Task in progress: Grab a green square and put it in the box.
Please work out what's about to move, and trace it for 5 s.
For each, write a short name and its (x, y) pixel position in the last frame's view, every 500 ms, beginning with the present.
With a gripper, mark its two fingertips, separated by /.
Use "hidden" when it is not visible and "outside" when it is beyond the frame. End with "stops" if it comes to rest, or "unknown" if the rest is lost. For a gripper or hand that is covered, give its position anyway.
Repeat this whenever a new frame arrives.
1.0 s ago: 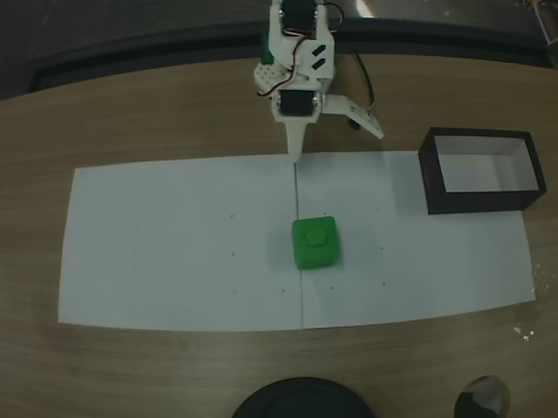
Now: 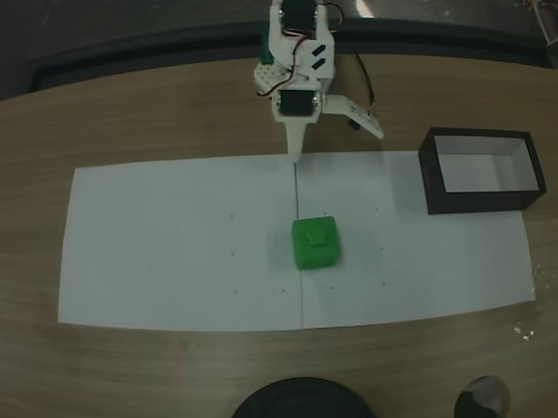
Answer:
white robot gripper: (295, 162)/(296, 158) (295, 162)/(296, 158) (295, 163)/(296, 158) (295, 177)/(296, 172) (336, 189)/(334, 184) (354, 255)/(348, 234) (342, 275)/(336, 239) (321, 277)/(318, 233) (310, 278)/(308, 228) (315, 271)/(312, 223) (318, 267)/(315, 220)

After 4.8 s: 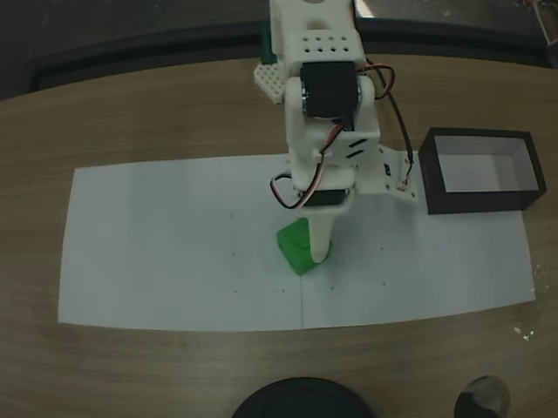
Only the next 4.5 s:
green cube: (305, 246) (305, 246) (302, 240) (405, 206) (448, 181) (490, 155) (502, 162) (509, 166) stops
white robot gripper: (318, 261)/(316, 218) (316, 275)/(313, 225) (314, 259)/(311, 219) (431, 217)/(398, 177) (470, 183)/(434, 160) (510, 149)/(470, 144) (483, 146)/(455, 140) (369, 100)/(364, 102) (297, 83)/(297, 87) (284, 134)/(285, 133)

